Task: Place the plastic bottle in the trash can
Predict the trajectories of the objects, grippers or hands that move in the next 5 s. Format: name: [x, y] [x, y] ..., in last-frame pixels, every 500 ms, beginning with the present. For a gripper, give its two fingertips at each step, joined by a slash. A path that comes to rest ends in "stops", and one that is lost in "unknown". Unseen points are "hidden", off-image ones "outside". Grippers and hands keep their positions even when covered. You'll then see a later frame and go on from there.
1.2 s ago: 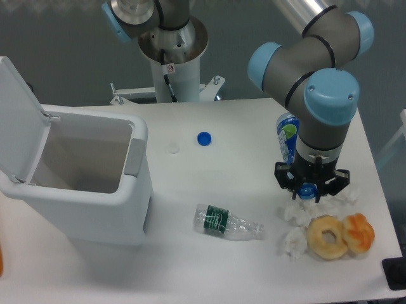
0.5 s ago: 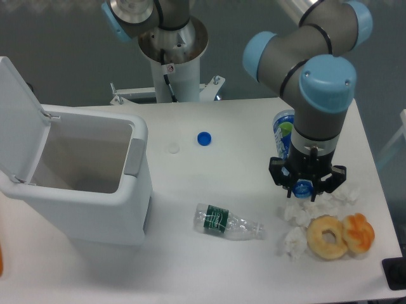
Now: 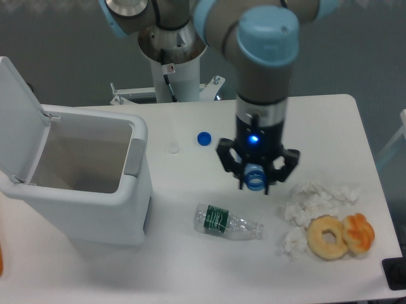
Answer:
blue-labelled plastic bottle: [252, 143] [208, 113] [159, 97] [119, 101] [102, 118] [94, 137] [93, 150] [93, 160] [94, 168] [103, 182] [110, 187]
gripper: [258, 189]/[252, 187] [213, 151]/[206, 150] [169, 130]/[160, 128] [138, 132]/[126, 130] [115, 147]/[102, 145] [108, 169]/[95, 167] [107, 185]/[93, 182] [106, 195]/[91, 192] [108, 202]/[85, 198] [119, 202]/[69, 191] [126, 198]/[68, 181]

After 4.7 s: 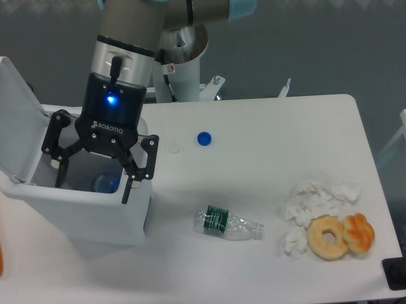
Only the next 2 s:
gripper: [124, 199]/[64, 185] [164, 197]/[107, 183] [214, 198]/[164, 188] [264, 182]/[223, 170] [291, 182]/[255, 166]

